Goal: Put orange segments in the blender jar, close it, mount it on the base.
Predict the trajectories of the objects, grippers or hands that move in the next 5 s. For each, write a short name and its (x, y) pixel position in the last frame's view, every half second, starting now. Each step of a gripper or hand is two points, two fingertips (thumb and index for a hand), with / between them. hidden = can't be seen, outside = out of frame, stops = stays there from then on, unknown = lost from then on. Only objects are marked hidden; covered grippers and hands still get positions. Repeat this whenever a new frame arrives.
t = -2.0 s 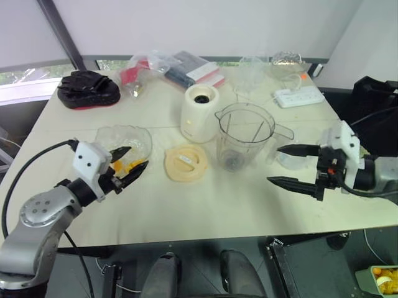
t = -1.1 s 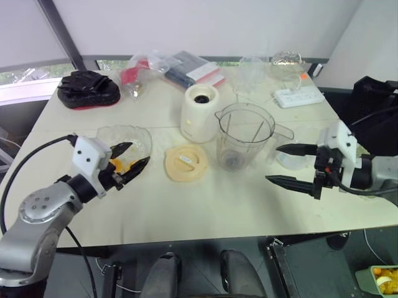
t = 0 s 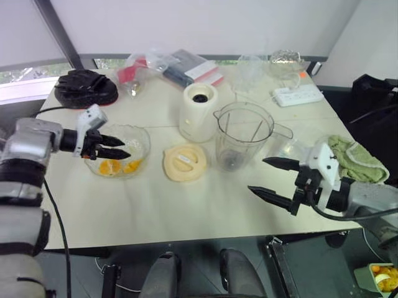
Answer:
peeled orange segment: (133, 166) (133, 166) (134, 166) (134, 164) (130, 160) (126, 157) (124, 158) (129, 156) stops
left gripper: (125, 144)/(131, 155) (126, 161)/(129, 172) (130, 161)/(132, 172) (130, 159)/(133, 169) (127, 155)/(130, 162) (123, 151)/(126, 155) (118, 153)/(121, 155) (124, 136)/(126, 138) (125, 149)/(128, 151) (131, 158)/(131, 165) (129, 152)/(131, 166)
right gripper: (262, 160)/(248, 186) (259, 161)/(246, 188) (258, 160)/(246, 188) (259, 159)/(246, 187) (257, 155)/(244, 183) (256, 151)/(243, 179) (253, 148)/(240, 176) (251, 147)/(239, 175) (248, 150)/(235, 177) (244, 153)/(233, 180) (244, 155)/(233, 183)

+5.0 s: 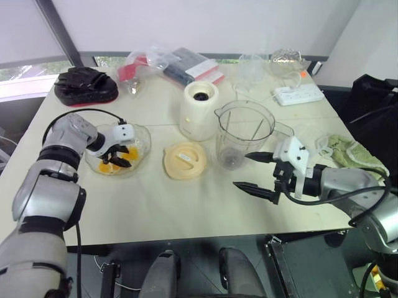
peeled orange segment: (130, 155) (130, 155) (130, 155) (131, 155) (133, 154) (135, 153) (136, 153) (135, 149) (135, 149) stops
left gripper: (129, 152)/(131, 166) (124, 145)/(127, 158) (126, 151)/(128, 165) (128, 151)/(132, 163) (127, 153)/(130, 161) (126, 156)/(127, 160) (125, 150)/(127, 153) (123, 132)/(125, 134) (129, 141)/(134, 151) (131, 146)/(137, 158) (134, 146)/(141, 158)

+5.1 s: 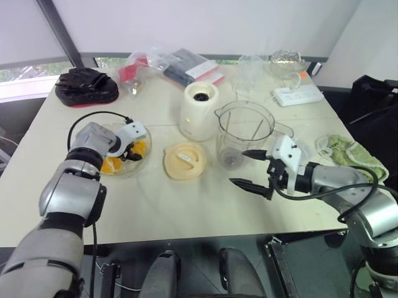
peeled orange segment: (139, 148) (138, 149) (136, 138) (134, 124) (146, 97) (206, 67) (243, 85) (242, 108) (237, 129) (231, 150) (231, 150)
left gripper: (134, 146)/(142, 158) (137, 148)/(140, 153) (137, 137)/(139, 141) (136, 122)/(139, 125) (149, 95)/(151, 98) (208, 65)/(211, 69) (245, 83)/(248, 88) (236, 100)/(241, 108) (213, 107)/(222, 121) (189, 114)/(203, 135) (186, 129)/(200, 148)
right gripper: (242, 153)/(229, 179) (242, 153)/(229, 179) (241, 152)/(229, 178) (241, 152)/(228, 178) (242, 153)/(228, 177) (252, 160)/(232, 181) (267, 169)/(242, 186) (287, 172)/(257, 185) (318, 169)/(284, 176) (348, 165)/(310, 166) (356, 156)/(318, 157)

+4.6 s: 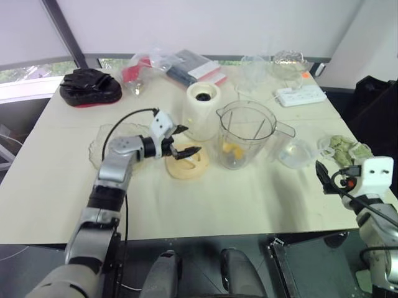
clear plastic measuring cup: (301, 146) (301, 146) (301, 146) (301, 147) (303, 149) (306, 150) (315, 143) (325, 114) (327, 87) (316, 81) (306, 75)
left gripper: (188, 128)/(201, 148) (186, 129)/(199, 148) (183, 130)/(197, 149) (181, 130)/(195, 149) (178, 129)/(193, 148) (177, 128)/(192, 147) (177, 128)/(192, 147) (178, 128)/(193, 147) (179, 128)/(194, 148) stops
right gripper: (356, 160)/(317, 160) (356, 155)/(319, 156) (357, 151)/(321, 151) (351, 148)/(325, 149) (340, 145)/(329, 147) (336, 144)/(331, 145) (344, 135)/(339, 136) (358, 105)/(353, 107) (365, 71)/(359, 74) (358, 57)/(352, 61) (351, 43)/(344, 49)
human hand: outside outside (379, 32)/(371, 30) outside outside (374, 22)/(362, 29) outside outside outside outside outside

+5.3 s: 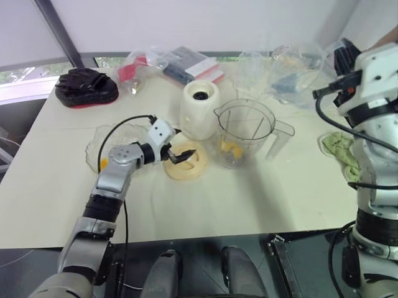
clear plastic measuring cup: (300, 76) (301, 82) (333, 87) (326, 127) (310, 139) (300, 146) (299, 147) (299, 147) (299, 147) (301, 147) (303, 147)
yellowish citrus piece: hidden hidden hidden (344, 76) (339, 73) (335, 70) (339, 72) (341, 72) (354, 63) (372, 50) hidden
left gripper: (182, 131)/(196, 150) (182, 130)/(197, 149) (182, 130)/(197, 149) (178, 128)/(193, 147) (175, 128)/(190, 147) (173, 127)/(189, 147) (176, 128)/(192, 147) (177, 129)/(193, 149) (178, 134)/(188, 155) (179, 140)/(182, 163) (181, 147)/(183, 168)
right gripper: (346, 39)/(338, 47) (344, 52)/(336, 59) (374, 79)/(368, 81) (356, 128)/(351, 129) (340, 140)/(336, 141) (331, 148)/(326, 150) (332, 153)/(324, 152) (335, 164)/(324, 158) (327, 164)/(314, 164) (291, 154)/(279, 165) (263, 159)/(252, 171)
human hand: outside outside outside (342, 73)/(339, 76) (337, 69)/(334, 73) (332, 65)/(329, 71) (336, 67)/(333, 73) (339, 67)/(335, 73) (354, 58)/(343, 64) (376, 45)/(354, 50) outside

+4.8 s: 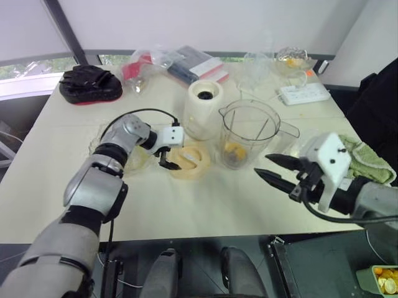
peeled orange segment: (234, 150) (234, 150) (234, 150) (234, 150) (234, 150) (234, 150) (233, 150) (231, 150) (231, 150) (223, 151) (209, 156)
peeled orange half: hidden hidden hidden hidden (114, 163) hidden hidden (109, 164) (108, 165) (104, 167) (102, 168)
beige blender lid: (188, 161) (188, 161) (188, 161) (189, 161) (195, 163) (190, 154) (184, 146) (178, 138) (172, 131) (173, 111) (187, 96)
clear blender jar: (249, 133) (249, 133) (249, 133) (249, 133) (249, 133) (249, 133) (248, 133) (245, 133) (243, 133) (235, 134) (219, 139)
yellowish citrus piece: (292, 62) (292, 62) (292, 62) (355, 16) hidden hidden hidden hidden (381, 27) (376, 29) (373, 31)
left gripper: (178, 145)/(181, 168) (184, 148)/(185, 167) (188, 155)/(188, 163) (190, 156)/(189, 161) (195, 158)/(195, 163) (191, 149)/(191, 155) (186, 139)/(185, 148) (179, 132)/(178, 141) (171, 125)/(171, 134) (172, 103)/(172, 114) (186, 87)/(187, 99)
right gripper: (264, 156)/(254, 168) (261, 163)/(249, 176) (269, 161)/(256, 173) (272, 158)/(260, 169) (277, 151)/(266, 163) (290, 154)/(270, 161) (299, 155)/(273, 158) (295, 143)/(269, 144) (284, 134)/(267, 136) (270, 131)/(262, 134) (254, 132)/(248, 135)
human hand: outside (306, 46)/(292, 44) (296, 65)/(286, 59) (363, 23)/(343, 12) outside outside outside outside (383, 21)/(364, 30) (377, 22)/(360, 31) (372, 23)/(356, 33)

